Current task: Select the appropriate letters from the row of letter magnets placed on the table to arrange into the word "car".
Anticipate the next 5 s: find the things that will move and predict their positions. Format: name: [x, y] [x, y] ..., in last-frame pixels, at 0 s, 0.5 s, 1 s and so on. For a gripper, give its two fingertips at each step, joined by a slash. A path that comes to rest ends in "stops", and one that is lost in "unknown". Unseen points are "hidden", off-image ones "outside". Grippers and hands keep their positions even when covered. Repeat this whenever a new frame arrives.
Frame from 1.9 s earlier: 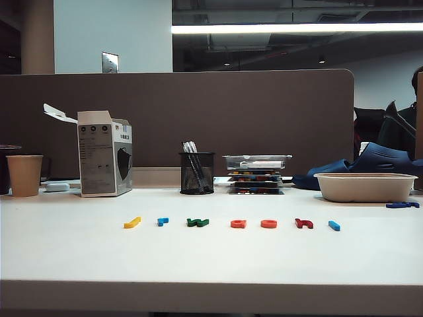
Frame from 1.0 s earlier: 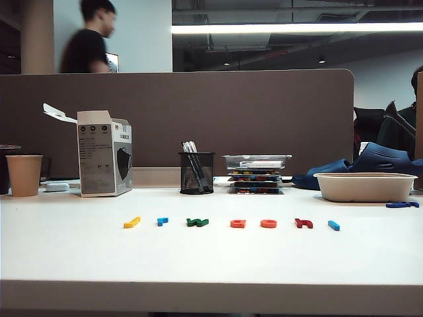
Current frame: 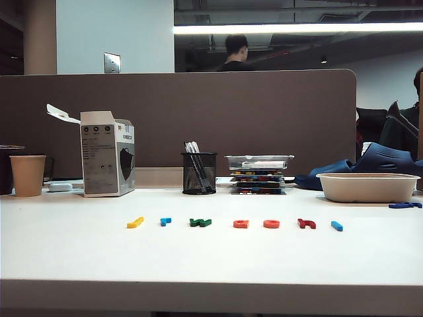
robot's right gripper: outside outside outside outside outside outside outside outside [368, 91]/[369, 91] [293, 149]/[293, 149] [265, 189]/[265, 190]

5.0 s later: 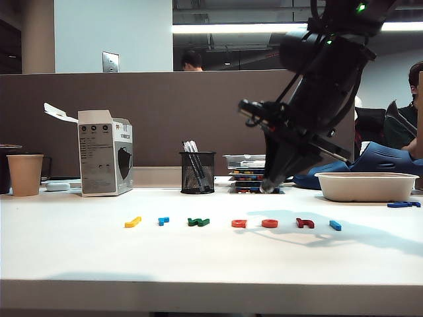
red letter c magnet: [268, 224] [268, 224] [268, 224] [268, 224] [268, 226] [259, 233] [205, 242] [169, 243] [156, 247] stops
robot's right gripper: [265, 189]/[265, 190] [271, 208]/[272, 208] [270, 216]/[271, 217] [270, 223]/[271, 223] [273, 226]/[274, 227] [261, 234]/[262, 234] [204, 241]/[205, 241] [169, 241]/[170, 241] [156, 244]/[157, 245] [154, 228]/[155, 229] [179, 207]/[180, 207]

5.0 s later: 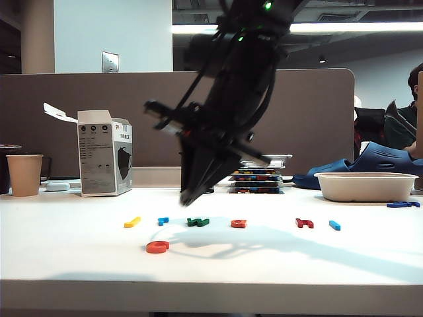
red letter a magnet: [239, 224] [239, 224] [239, 224] [239, 224] [239, 224] [239, 224] [239, 224] [240, 225] [224, 233] [208, 240] [195, 246]
robot's right gripper: [184, 202]/[185, 203] [244, 160]/[244, 161] [247, 176]/[248, 176] [242, 205]/[242, 205] [235, 204]/[236, 205] [237, 214]/[238, 214] [236, 221]/[237, 221] [238, 222]/[238, 223] [224, 229]/[225, 230] [204, 238]/[205, 238] [188, 245]/[189, 245]

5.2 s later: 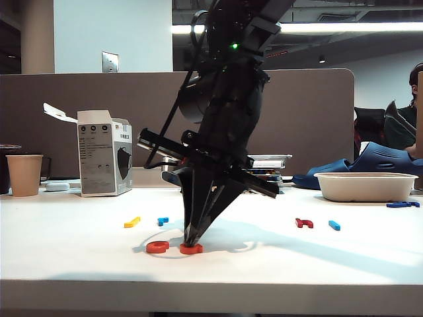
robot's right gripper: [189, 245]/[190, 245] [193, 245]/[194, 245] [194, 232]/[195, 232] [199, 225]/[200, 225] [221, 233]/[222, 234] [214, 238]/[215, 238] [209, 245]/[210, 245] [211, 248]/[212, 249] [243, 237]/[244, 237] [214, 193]/[215, 193] [179, 184]/[191, 187]

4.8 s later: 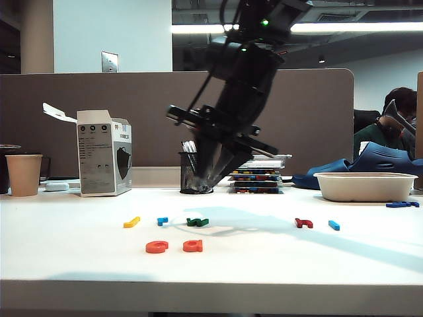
blue letter r magnet: [163, 221] [163, 221] [163, 221] [163, 221] [163, 221] [163, 221] [163, 221] [160, 221] [168, 205] [177, 188] [189, 180]
robot's right gripper: [194, 186]/[205, 189] [165, 185]/[185, 188] [148, 209]/[170, 212] [149, 212]/[169, 215] [147, 216]/[168, 218] [147, 220]/[166, 221] [153, 221]/[166, 222] [158, 223]/[161, 223] [169, 212]/[171, 213] [178, 192]/[180, 192] [188, 181]/[190, 181]

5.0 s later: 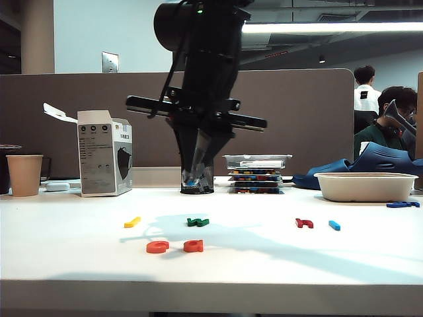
blue letter r magnet: [190, 181] [215, 219] [228, 244] [232, 248] [234, 249] [236, 249] stops
robot's right gripper: [189, 181]/[192, 182] [224, 221]/[227, 221] [225, 245]/[228, 245] [232, 250]/[235, 250] [232, 250]/[236, 250] [225, 249]/[242, 251] [230, 244]/[247, 246] [220, 239]/[237, 242] [236, 220]/[252, 222] [282, 88]/[287, 89] outside

